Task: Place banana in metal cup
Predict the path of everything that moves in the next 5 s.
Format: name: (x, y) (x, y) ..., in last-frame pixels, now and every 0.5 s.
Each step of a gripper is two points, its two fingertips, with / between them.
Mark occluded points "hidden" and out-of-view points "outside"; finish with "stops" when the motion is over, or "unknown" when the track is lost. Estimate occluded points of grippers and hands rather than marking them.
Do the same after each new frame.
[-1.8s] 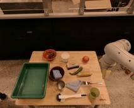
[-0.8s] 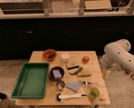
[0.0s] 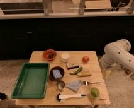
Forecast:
robot's right gripper: (104, 79)/(101, 63) (104, 79)/(101, 63) (104, 79)/(101, 63) (104, 79)/(101, 63) (104, 79)/(101, 63) (101, 79)/(96, 64) (100, 78)/(94, 64) (99, 79)/(93, 64) (98, 77)/(92, 63) (97, 77)/(90, 63) (97, 76)/(90, 63)

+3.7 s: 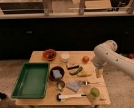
robot's right gripper: (98, 78)/(92, 64) (99, 78)/(92, 64) (97, 77)/(90, 63) (97, 76)/(89, 63) (96, 74)/(88, 62) (97, 75)/(88, 63) (95, 75)/(86, 64) (94, 75)/(84, 64) (94, 75)/(84, 64) (93, 75)/(83, 65) (91, 76)/(82, 66)

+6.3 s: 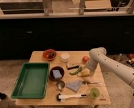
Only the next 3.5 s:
yellow banana: (84, 74) (84, 74) (84, 74) (84, 74) (84, 74) (85, 75) (85, 76) (85, 77)
robot's right gripper: (91, 78)/(83, 71) (90, 79)/(84, 73) (88, 77)/(86, 74) (91, 79)/(83, 72) (92, 80)/(83, 70) (91, 81)/(82, 71) (91, 83)/(83, 72) (89, 81)/(84, 75)

